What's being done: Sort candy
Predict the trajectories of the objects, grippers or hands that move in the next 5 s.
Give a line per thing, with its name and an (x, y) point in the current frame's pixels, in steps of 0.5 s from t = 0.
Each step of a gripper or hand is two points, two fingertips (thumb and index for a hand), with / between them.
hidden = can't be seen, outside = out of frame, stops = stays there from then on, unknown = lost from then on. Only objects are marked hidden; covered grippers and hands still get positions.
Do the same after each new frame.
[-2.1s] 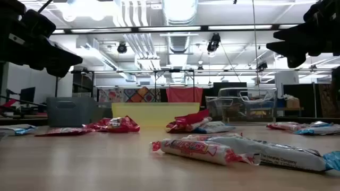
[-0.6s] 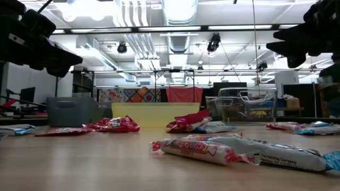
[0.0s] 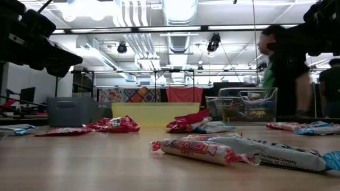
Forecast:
silver and blue candy bar: (15, 129) (15, 129) (15, 129) (15, 129) (15, 129) (15, 129) (15, 129) (15, 129) (11, 129) (6, 121) (45, 66)
robot's left gripper: (80, 61)/(80, 61) (80, 61)/(80, 61) outside outside (100, 37)/(100, 37) (71, 74)/(69, 70) (22, 107)/(8, 105) (7, 128)/outside (3, 136)/outside (11, 122)/(11, 123) (53, 66)/(53, 66)
robot's right gripper: (273, 46)/(267, 54) (273, 46)/(267, 54) (273, 43)/(267, 51) (265, 36)/(264, 46) (263, 44)/(265, 53) (260, 51)/(262, 58) stops

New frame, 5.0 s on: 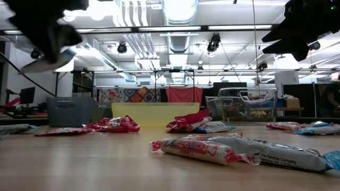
silver and blue candy bar: (48, 63) (64, 75) (81, 88) (98, 101) (141, 83) (148, 101) (149, 118) hidden hidden hidden hidden
robot's left gripper: (60, 62)/(60, 62) (110, 63)/(110, 63) (98, 85)/(98, 85) (93, 100)/(93, 100) (146, 81)/(146, 81) (149, 99)/(149, 100) (146, 99)/(145, 100) (150, 65)/(150, 63) (139, 41)/(138, 36) (148, 45)/(146, 39) (176, 83)/(176, 76)
robot's right gripper: (262, 50)/(262, 58) (262, 50)/(262, 58) (262, 50)/(262, 58) (262, 50)/(262, 58) (262, 50)/(263, 58) (261, 50)/(263, 58) (262, 50)/(263, 58) (261, 50)/(263, 58) (262, 55)/(263, 67) (264, 76)/(260, 81) (263, 76)/(259, 80)

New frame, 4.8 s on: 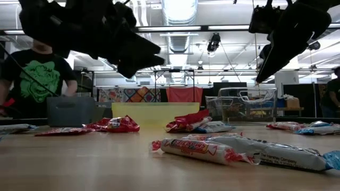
red candy packet: (190, 119) (190, 119) (186, 122) (183, 124) (180, 125) (177, 126) (176, 126) (179, 117) (152, 81) (109, 76) (85, 91)
hand on the left: (4, 112)/(2, 115) (13, 110)/(9, 115) outside (18, 2)/(11, 0) outside outside (38, 6)/(33, 2) outside outside (98, 105)/(94, 108) outside
hand on the right: (62, 96)/(59, 99) outside (169, 25)/(175, 19) (206, 20)/(212, 11) outside outside (207, 32)/(214, 24) (196, 28)/(201, 20) outside (164, 101)/(168, 105) outside
robot's left gripper: (164, 61)/(160, 52) (186, 106)/(189, 103) (184, 111)/(188, 110) (176, 120)/(179, 122) (177, 118)/(180, 119) (172, 125)/(175, 127) (171, 129)/(171, 129) (175, 112)/(175, 112) (164, 63)/(164, 63) (101, 72)/(101, 72) (86, 87)/(87, 87)
robot's right gripper: (263, 76)/(259, 81) (264, 76)/(259, 81) (264, 76)/(259, 81) (261, 74)/(257, 79) (260, 73)/(256, 79) (257, 71)/(253, 77) (255, 69)/(252, 75) (255, 69)/(251, 75) (254, 69)/(251, 75) (248, 68)/(246, 73) (248, 68)/(246, 73)

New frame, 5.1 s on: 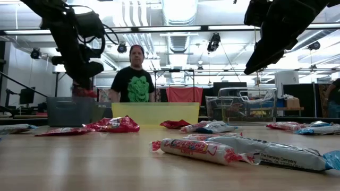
Smarties candy roll: (314, 126) (314, 126) (314, 126) (314, 126) (314, 126) (316, 125) (321, 118) (326, 110) (325, 92) (241, 49) (233, 96)
hand on the left: outside outside outside outside outside outside outside outside (127, 57)/(117, 54) (134, 56)/(125, 53) (149, 53)/(147, 47)
hand on the right: outside outside outside outside outside (202, 104)/(208, 108) (198, 88)/(204, 88) (194, 72)/(200, 69) (193, 59)/(203, 59) (197, 64)/(207, 63) (184, 53)/(186, 48)
robot's left gripper: (86, 88)/(87, 88) (102, 77)/(104, 77) (119, 60)/(121, 58) (123, 55)/(124, 54) (124, 53)/(126, 52) (124, 53)/(125, 52) (124, 53)/(126, 52) (125, 52)/(127, 51) (120, 48)/(120, 44) (99, 64)/(99, 59) (95, 67)/(96, 63)
robot's right gripper: (248, 68)/(246, 73) (249, 69)/(251, 76) (327, 102)/(338, 104) outside outside outside outside outside (331, 92)/(330, 92) (237, 52)/(237, 52) (231, 93)/(232, 92)

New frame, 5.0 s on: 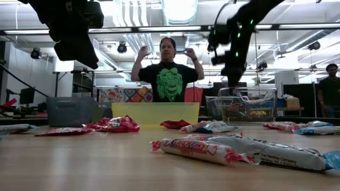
Smarties candy roll: (233, 96) (233, 109) (229, 121) stops
flat red candy packet: (65, 132) (65, 132) (65, 132) (65, 132) (68, 131) (69, 125) (68, 102) (81, 83) (80, 119) stops
hand on the left: (149, 53)/(147, 47) (158, 51)/(159, 48) (131, 48)/(126, 43) (129, 54)/(125, 50) (117, 56)/(112, 53) (125, 50)/(122, 45) (137, 49)/(139, 46) (142, 53)/(144, 50) (144, 55)/(146, 53) outside outside
hand on the right: (184, 53)/(186, 48) (174, 53)/(173, 50) (172, 44)/(168, 39) (158, 37)/(152, 35) (154, 38)/(150, 36) (150, 37)/(145, 36) (152, 43)/(148, 42) (156, 52)/(153, 50) (158, 55)/(156, 53) outside outside
robot's left gripper: (95, 67)/(96, 63) (93, 70)/(93, 66) (64, 90)/(62, 84) (65, 116)/(57, 116) (68, 132)/(60, 138) (61, 132)/(61, 132) (64, 98)/(64, 98) (77, 62)/(77, 62) (88, 74)/(88, 74) (95, 74)/(95, 74) (59, 69)/(59, 69)
robot's right gripper: (231, 93)/(232, 92) (229, 94)/(231, 92) (223, 57)/(224, 59) (230, 53)/(230, 57) (231, 55)/(231, 59) (233, 53)/(232, 57) (233, 51)/(232, 56) (233, 51)/(232, 55) (231, 50)/(231, 55) (233, 54)/(233, 58) (243, 61)/(242, 66)

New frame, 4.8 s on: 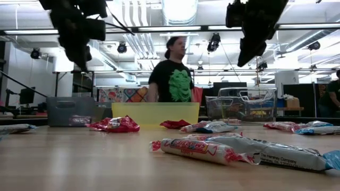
silver and blue candy bar: (13, 128) (13, 128) (13, 128) (13, 129) (75, 94) (137, 60) (150, 78) (149, 101) (146, 111) (146, 118) hidden
hand on the left: outside outside (249, 67)/(253, 70) (269, 44)/(270, 39) outside outside outside outside outside outside outside
robot's left gripper: (82, 69)/(82, 69) (13, 96)/(7, 94) (18, 119)/(6, 123) (16, 130)/(12, 132) (66, 96)/(66, 96) (147, 41)/(147, 41) (156, 79)/(156, 79) (151, 101)/(151, 101) (145, 105)/(145, 106) (143, 103)/(144, 105) (158, 76)/(159, 75)
robot's right gripper: (241, 62)/(240, 66) (243, 60)/(242, 65) (242, 59)/(240, 63) (242, 59)/(240, 63) (238, 54)/(234, 59) (205, 19)/(201, 26) (206, 32)/(204, 39) (208, 40)/(206, 47) (212, 49)/(211, 56) (212, 49)/(212, 57) (225, 49)/(224, 61)

